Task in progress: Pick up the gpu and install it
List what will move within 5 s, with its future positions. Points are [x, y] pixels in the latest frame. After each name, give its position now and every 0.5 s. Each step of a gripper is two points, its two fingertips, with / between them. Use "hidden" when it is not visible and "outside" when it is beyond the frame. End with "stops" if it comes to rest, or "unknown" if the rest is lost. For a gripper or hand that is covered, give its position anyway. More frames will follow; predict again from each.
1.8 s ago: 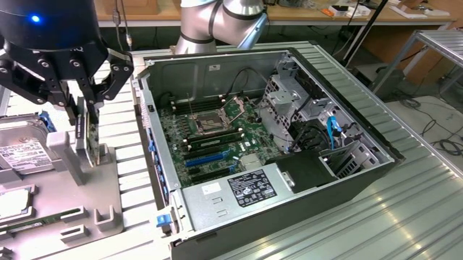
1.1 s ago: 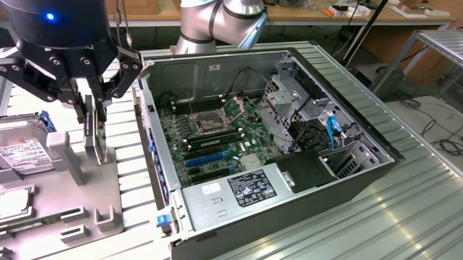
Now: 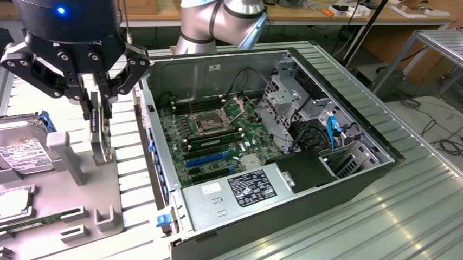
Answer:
graphics card: [99, 120] [103, 118] [108, 117] [114, 116] [121, 114] [127, 113] [133, 112] [141, 110] [148, 108] [155, 107] [164, 106]
gripper: [107, 113]/[92, 114] [110, 112]/[96, 113] [115, 111]/[101, 112] [121, 110]/[108, 111] [127, 110]/[114, 111] [135, 108]/[122, 109] [140, 108]/[127, 109] [146, 107]/[133, 108] [153, 106]/[140, 107] [159, 105]/[146, 106] [169, 103]/[157, 104]

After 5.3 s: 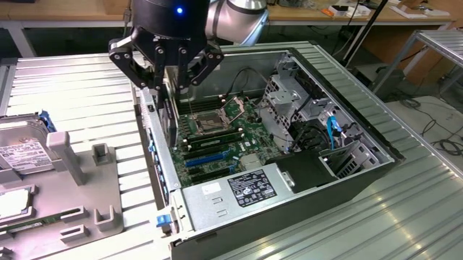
graphics card: [169, 105] [179, 104] [188, 103] [197, 101] [207, 100] [216, 98] [223, 98] [229, 97] [235, 96] [240, 95] [246, 94]
gripper: [173, 103]/[161, 103] [181, 102]/[169, 102] [189, 100]/[178, 101] [197, 99]/[187, 100] [207, 98]/[196, 98] [214, 96]/[204, 97] [223, 95]/[213, 96] [230, 94]/[220, 95] [237, 93]/[227, 94] [242, 92]/[233, 93] [248, 91]/[239, 92]

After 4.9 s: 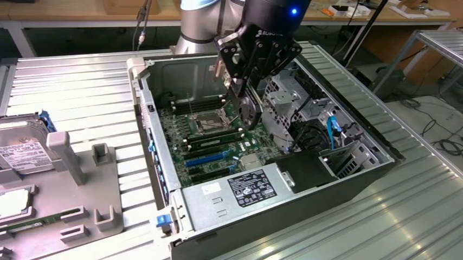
graphics card: [245, 94] [249, 93] [253, 93] stops
gripper: [247, 92]/[238, 92] [253, 91]/[244, 91] [259, 90]/[250, 91] stops

